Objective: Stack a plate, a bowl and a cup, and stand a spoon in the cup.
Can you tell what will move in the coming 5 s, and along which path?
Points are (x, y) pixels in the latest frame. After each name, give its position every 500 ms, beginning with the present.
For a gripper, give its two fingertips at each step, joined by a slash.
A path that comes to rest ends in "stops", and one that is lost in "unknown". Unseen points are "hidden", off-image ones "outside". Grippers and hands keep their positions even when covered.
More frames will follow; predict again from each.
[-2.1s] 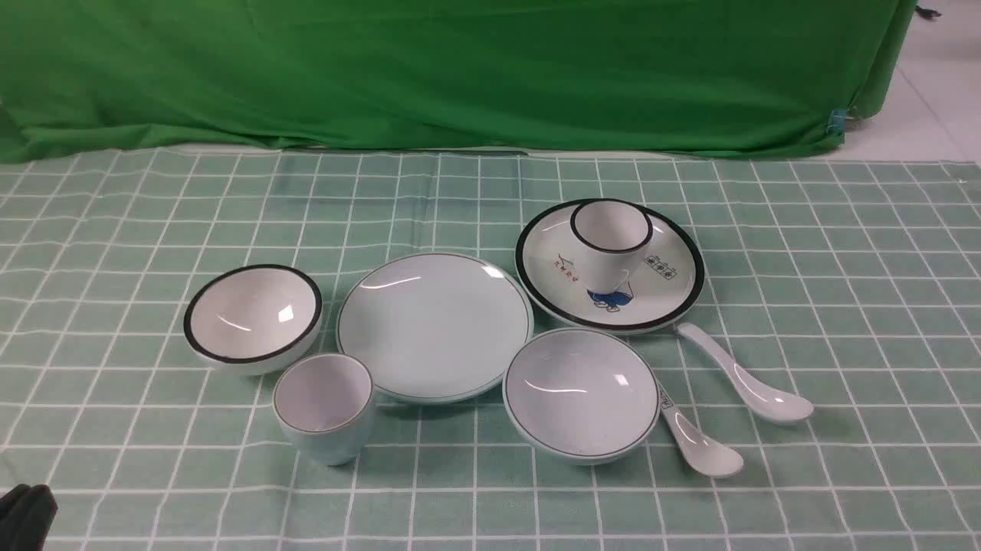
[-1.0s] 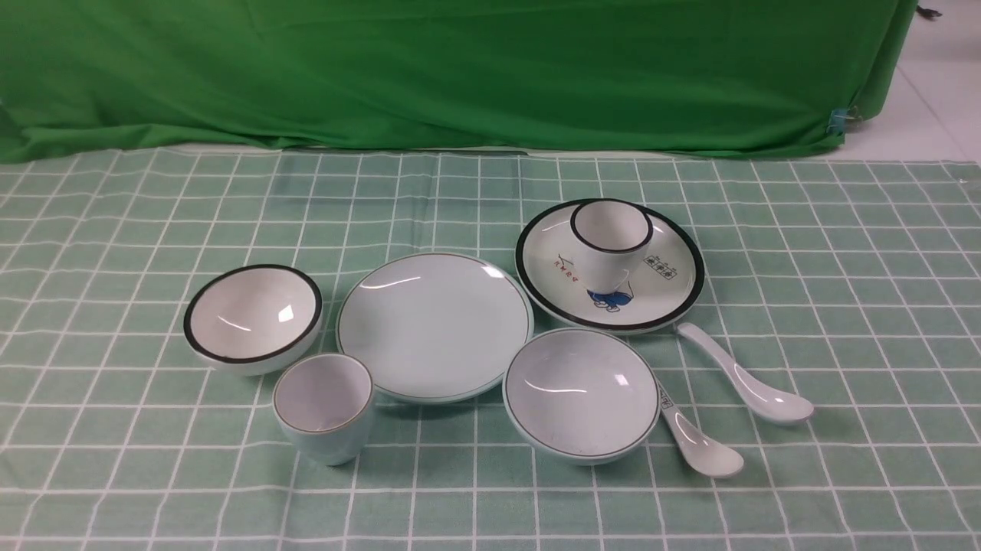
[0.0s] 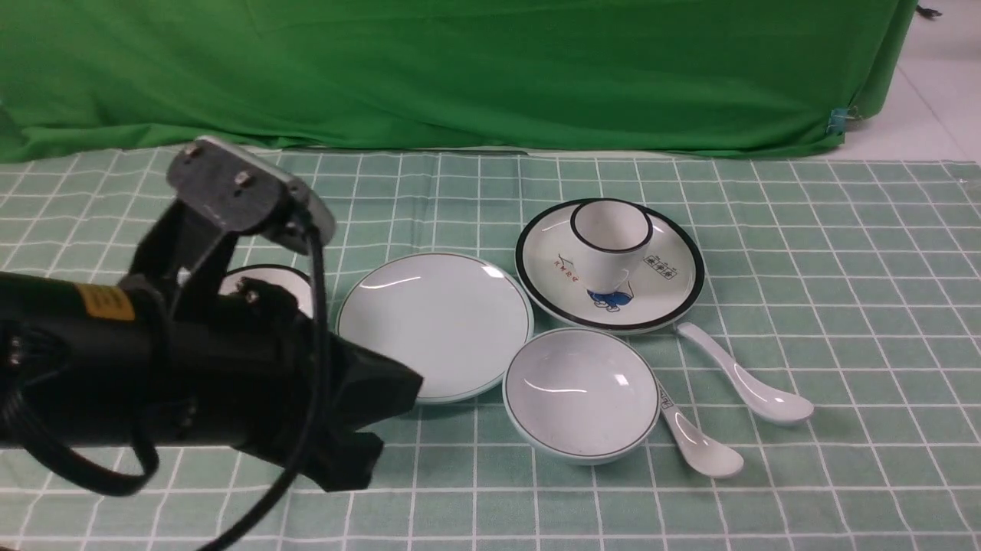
pale blue bowl: (581, 395) (581, 395) (581, 395) (581, 395) (583, 393) (571, 374) (473, 316) (452, 316) (446, 315) stops
robot's left gripper: (397, 387)/(399, 389) (415, 376)/(417, 378) (380, 365)/(382, 368) (246, 402)/(248, 406) (228, 434)/(230, 438) (228, 439)/(230, 443) (224, 437)/(226, 441) (224, 437)/(226, 441) (223, 437)/(225, 440) (217, 443)/(219, 447) (326, 516)/(327, 519)
robot's right gripper: outside outside (764, 447)/(788, 421) (542, 430)/(575, 380) (510, 455)/(539, 409) (535, 428)/(541, 415) (411, 323)/(416, 314) (408, 348)/(412, 338) (392, 358)/(412, 314) (406, 323)/(439, 268) (572, 342)/(575, 336)

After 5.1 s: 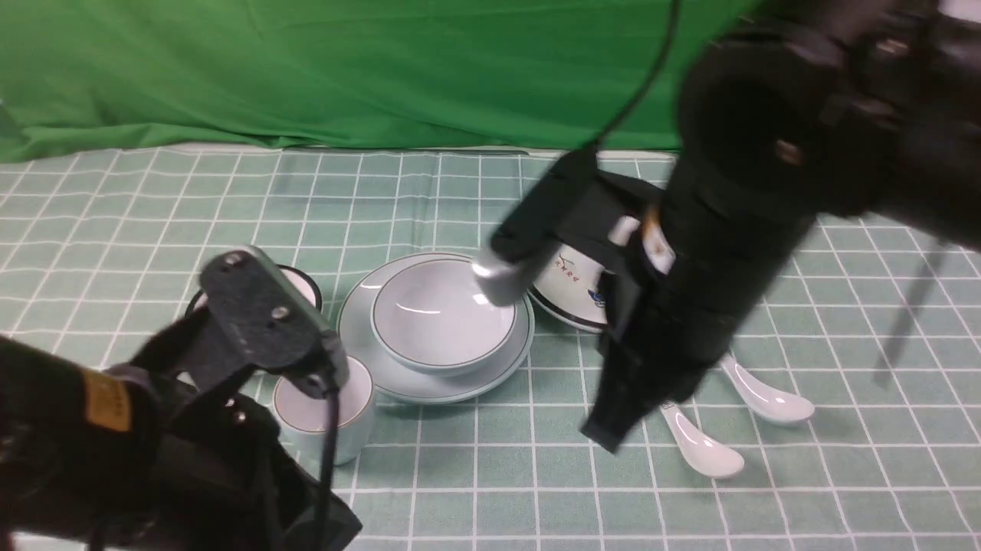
pale blue cup: (325, 407) (325, 407) (325, 407) (331, 369) (381, 322) (438, 296) stops
robot's left gripper: (335, 525)/(336, 528) (364, 462)/(367, 466) (335, 385)/(369, 422) (345, 445)/(349, 449) (446, 281)/(448, 283) (461, 317)/(463, 319) (453, 310)/(479, 337) (458, 159)/(465, 163) (295, 276)/(296, 276) (254, 304)/(255, 305) (254, 307)/(256, 307)
robot's right gripper: (605, 368)/(609, 363) (710, 459)/(715, 452) (727, 491)/(733, 481) (723, 491)/(730, 479) (721, 489)/(729, 477) (721, 489)/(729, 477) (715, 498)/(739, 463) (779, 383)/(814, 362) (722, 359)/(749, 341) (693, 357)/(725, 335) (697, 359)/(719, 344)

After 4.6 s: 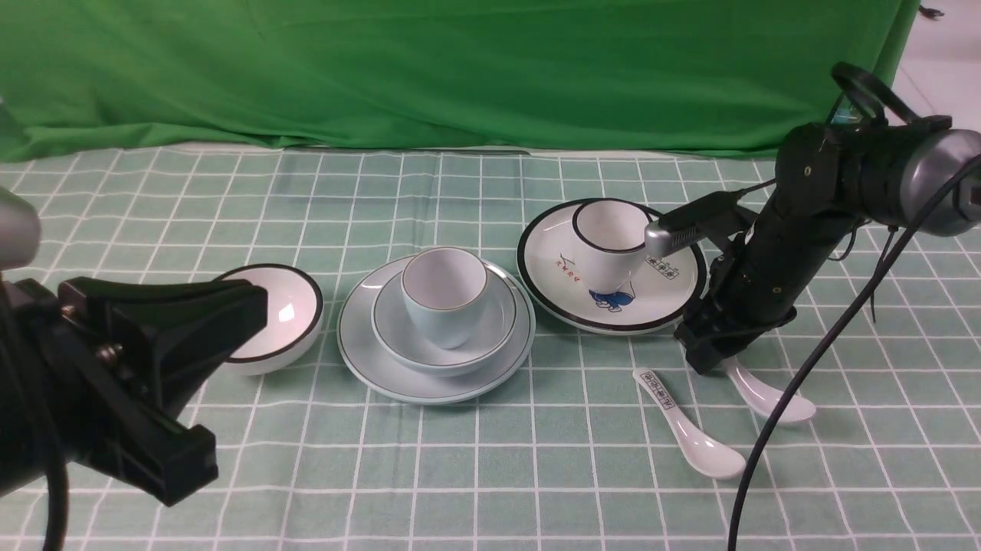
plain white spoon: (746, 376) (753, 376) (622, 303) (491, 230) (437, 210) (433, 235) (429, 251) stops
robot's left gripper: (254, 304)/(255, 305) (255, 310)/(257, 311) (255, 313)/(257, 314) (255, 313)/(257, 314) (255, 313)/(257, 314) (255, 313)/(257, 314) (256, 313)/(257, 314) (167, 317)/(169, 318) (160, 402)/(162, 403) (163, 414)/(165, 415) (162, 414)/(163, 415)
robot's right gripper: (691, 360)/(723, 340) (704, 359)/(715, 351) (642, 298)/(657, 290) (443, 154)/(464, 143) (424, 154)/(442, 147) (407, 194)/(424, 186) (403, 199)/(436, 183) (529, 171)/(544, 159) (693, 296)/(700, 290) (725, 316)/(734, 309) (764, 290)/(775, 282)

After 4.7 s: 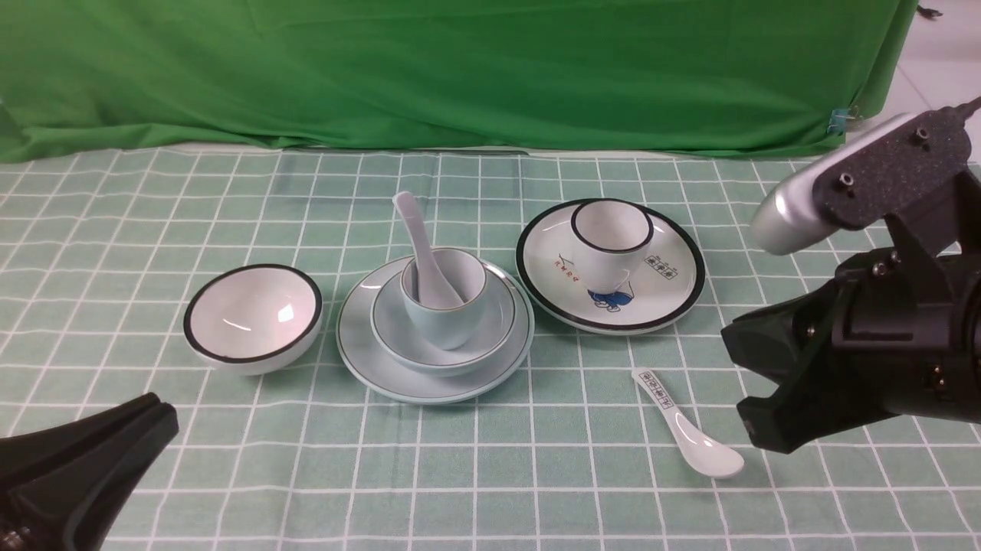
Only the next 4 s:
robot's left gripper: (162, 414)/(164, 415) (162, 416)/(164, 417) (163, 418)/(165, 420) (165, 422)/(166, 423) (165, 422)/(166, 423) (165, 423)/(166, 424) outside outside/(1, 499) outside/(1, 499)
robot's right gripper: (724, 317)/(736, 309) (907, 283)/(909, 282) outside outside outside outside outside stops

